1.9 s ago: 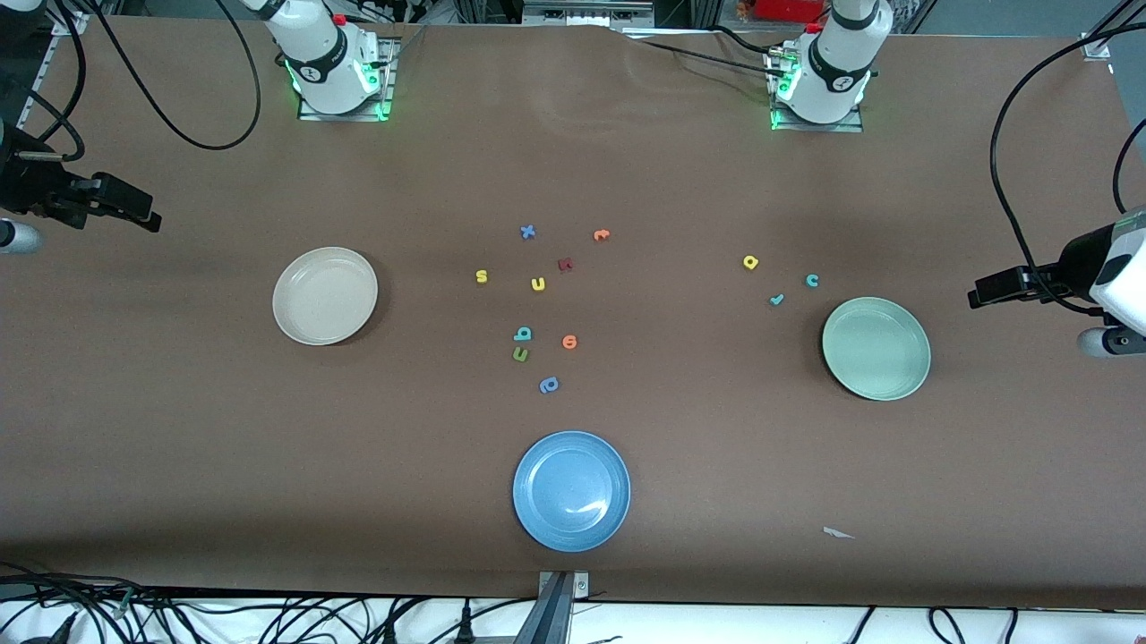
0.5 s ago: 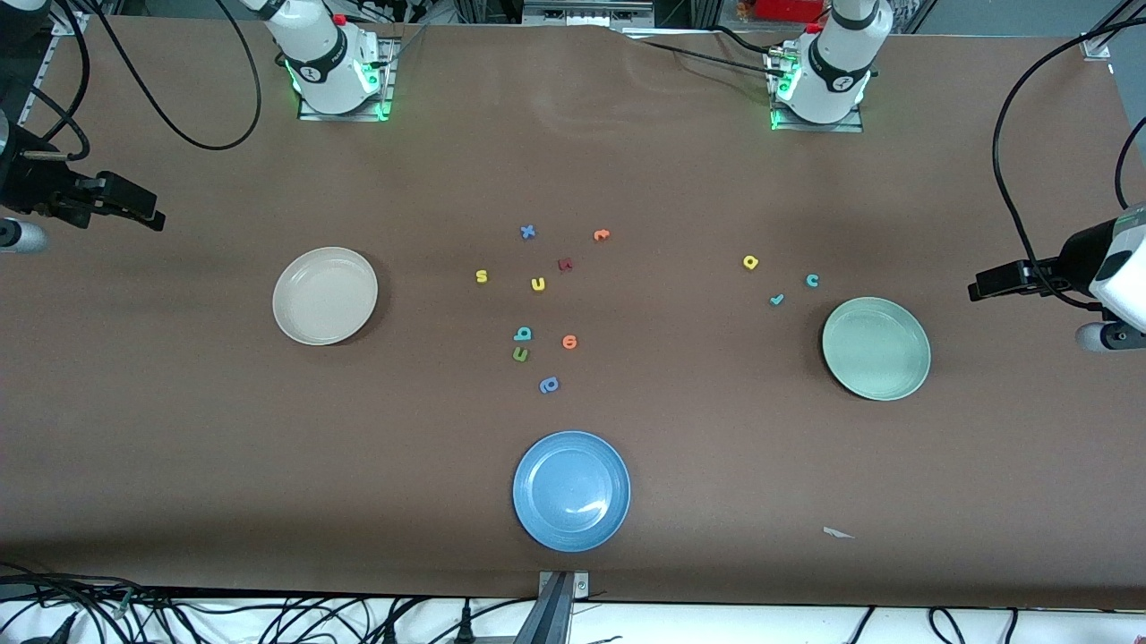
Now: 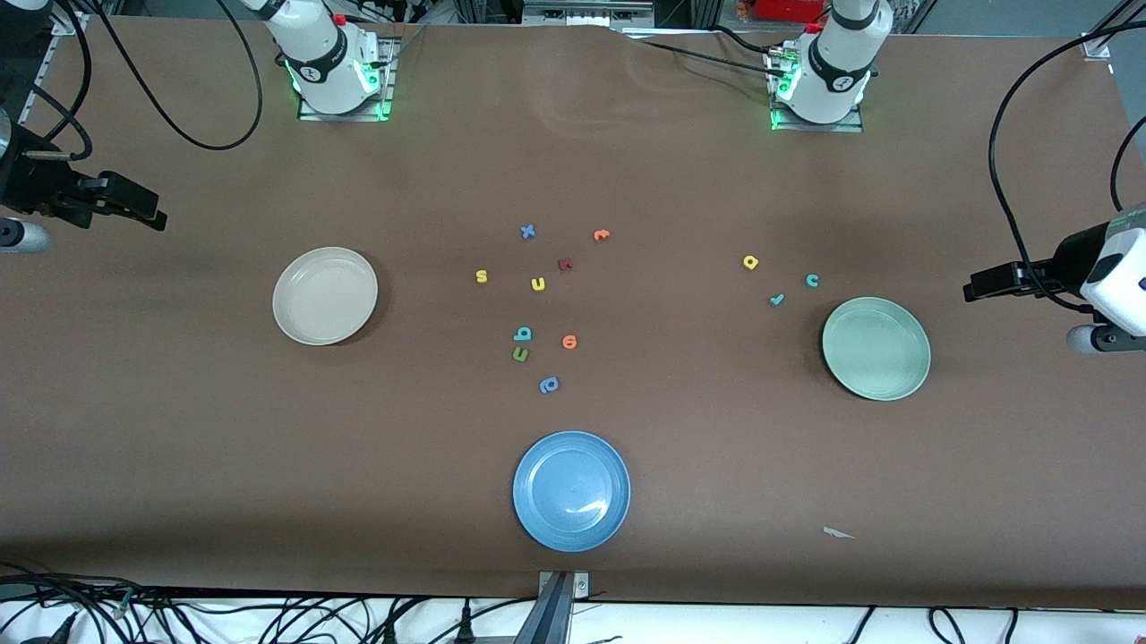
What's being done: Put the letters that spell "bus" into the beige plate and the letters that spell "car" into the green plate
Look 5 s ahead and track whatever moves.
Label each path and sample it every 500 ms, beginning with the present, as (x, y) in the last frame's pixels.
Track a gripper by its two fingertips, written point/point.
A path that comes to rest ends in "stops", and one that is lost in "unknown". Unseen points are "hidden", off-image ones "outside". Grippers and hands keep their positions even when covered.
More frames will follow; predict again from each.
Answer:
robot's left gripper: (966, 293)/(1030, 290) (977, 287)/(1041, 283) (987, 277)/(1052, 273) (981, 275)/(1046, 272) (974, 270)/(1039, 268) (974, 270)/(1039, 268) (974, 270)/(1039, 268) (973, 271)/(1038, 268) (941, 268)/(1003, 267) (888, 272)/(943, 270) (841, 277)/(890, 269)
robot's right gripper: (94, 223)/(162, 225) (94, 223)/(162, 225) (95, 222)/(163, 225) (95, 222)/(163, 225) (95, 222)/(163, 224) (95, 222)/(163, 224) (95, 222)/(163, 224) (95, 222)/(163, 224) (117, 220)/(184, 220) (232, 269)/(290, 264) (352, 276)/(404, 283)

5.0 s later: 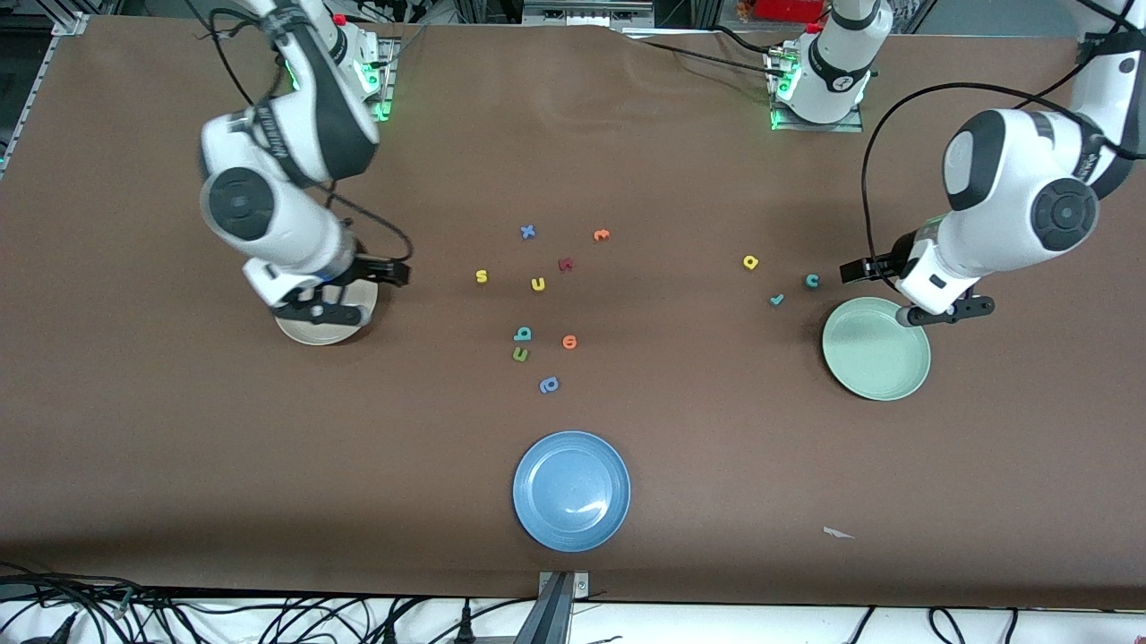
yellow letter s: (482, 276) hidden hidden hidden hidden hidden hidden hidden hidden hidden (331, 286)
robot's left gripper: (843, 277)/(892, 269) (819, 278)/(862, 265) (807, 284)/(844, 269) (798, 285)/(832, 271) (796, 283)/(828, 269) (799, 282)/(822, 272) (804, 280)/(818, 274) (806, 279)/(818, 274) (810, 283)/(822, 278) (845, 300)/(857, 294) (891, 323)/(904, 318)
robot's right gripper: (345, 277)/(397, 283) (454, 277)/(481, 286) (460, 279)/(487, 285) (465, 275)/(490, 280) (466, 275)/(489, 280) (469, 277)/(489, 281) (475, 279)/(486, 281) (430, 280)/(442, 283) (313, 289)/(325, 288) (312, 281)/(326, 280) (318, 286)/(350, 286)

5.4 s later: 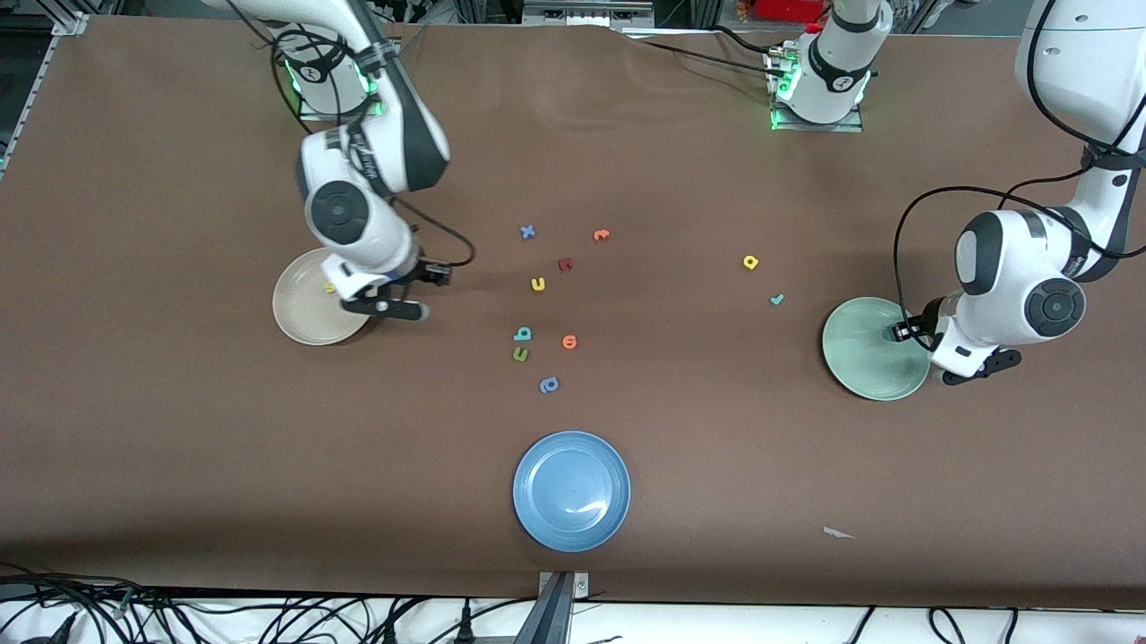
robot's left gripper: (892, 330)/(916, 322) (835, 341)/(878, 322) (774, 327)/(811, 305) (757, 306)/(793, 287) (756, 302)/(789, 284) (758, 299)/(784, 285) (759, 299)/(782, 287) (764, 304)/(787, 291) (764, 305)/(783, 294) stops
robot's right gripper: (406, 278)/(438, 283) (484, 288)/(512, 298) (522, 291)/(547, 300) (531, 284)/(555, 292) (528, 281)/(551, 289) (530, 281)/(548, 287) (528, 276)/(544, 281) (533, 278)/(537, 279) (485, 282)/(490, 284) (382, 289)/(386, 290) (326, 281)/(344, 282)

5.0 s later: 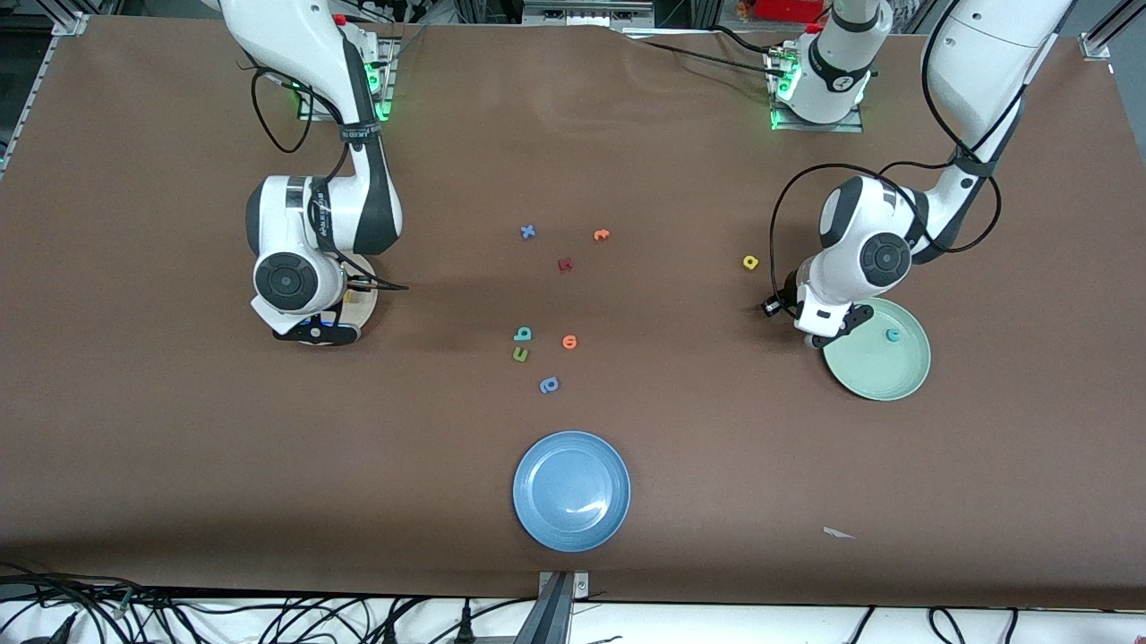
teal letter b: (523, 333) (523, 333) (523, 333) (523, 333) hidden hidden hidden hidden hidden hidden (353, 304)
robot's left gripper: (766, 305)/(778, 298) (781, 315)/(793, 308) (862, 320)/(875, 313) (859, 331)/(879, 322) (821, 329)/(864, 309) (748, 301)/(790, 283) (740, 279)/(778, 262) (734, 270)/(769, 255) (735, 266)/(764, 254) (734, 268)/(759, 257) (737, 267)/(752, 260)
robot's right gripper: (328, 281)/(343, 282) (357, 287)/(407, 293) (451, 307)/(492, 320) (491, 319)/(522, 332) (503, 327)/(531, 338) (505, 330)/(529, 339) (511, 331)/(528, 338) (517, 330)/(531, 335) (488, 322)/(502, 326) (371, 309)/(386, 310) (323, 288)/(354, 287)

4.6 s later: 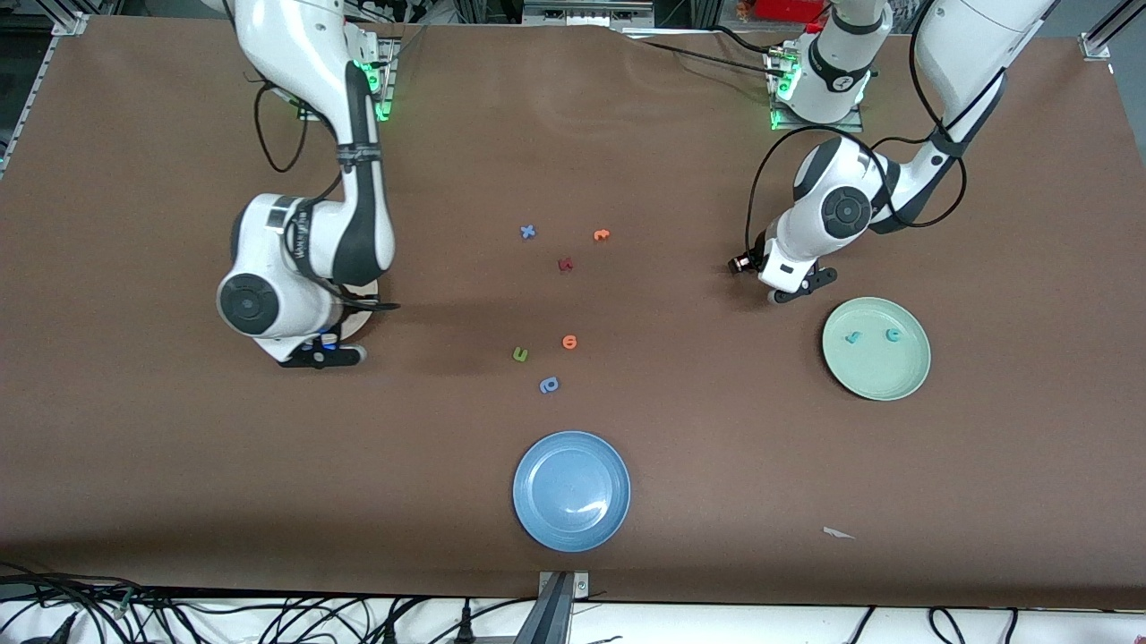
robot's left gripper: (734, 268)/(758, 258) (737, 267)/(751, 260) (738, 267)/(750, 262) (753, 290)/(765, 284) (827, 316)/(840, 309) (877, 325)/(892, 321) (872, 338)/(911, 326) (908, 338)/(961, 323) (953, 326)/(1013, 308) (942, 327)/(1005, 309) (974, 314)/(1035, 299)
robot's right gripper: (349, 304)/(364, 304) (320, 288)/(358, 287) (258, 280)/(313, 280) (229, 267)/(287, 266) (207, 273)/(265, 265) (137, 257)/(203, 250) (53, 221)/(124, 220) (56, 198)/(127, 199) (68, 209)/(137, 211) stops

